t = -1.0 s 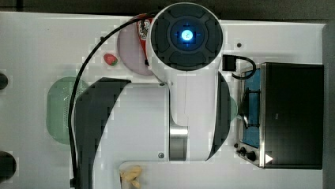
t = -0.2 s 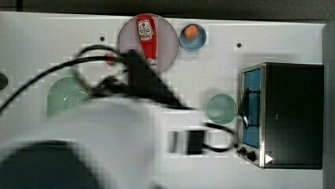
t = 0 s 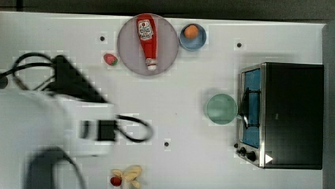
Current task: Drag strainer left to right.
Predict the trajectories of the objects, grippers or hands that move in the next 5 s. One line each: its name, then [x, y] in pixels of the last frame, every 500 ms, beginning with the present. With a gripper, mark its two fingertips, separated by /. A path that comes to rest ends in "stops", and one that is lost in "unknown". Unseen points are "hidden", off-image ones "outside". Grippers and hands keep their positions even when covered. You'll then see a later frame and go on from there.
green oval strainer: [71, 110] [71, 110] [71, 110] [72, 110] [75, 110] [73, 107] [89, 111] [110, 107] [135, 107] [155, 108] [171, 108]
gripper: [101, 130]/[73, 99] [54, 140]/[43, 111] [55, 131]/[49, 105] [71, 130]/[71, 107] [89, 125]/[90, 105] [88, 122]/[90, 101] [105, 126]/[106, 105] [128, 121]/[130, 100] [151, 120]/[151, 99] [171, 122]/[171, 101] [187, 122]/[185, 101]

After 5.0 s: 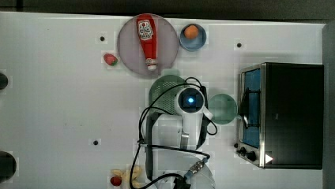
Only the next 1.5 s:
green oval strainer: [170, 108] [181, 112] stops
gripper: [186, 121]/[184, 100] [192, 124]/[189, 103] [176, 108]/[165, 84] [172, 131]/[149, 107]

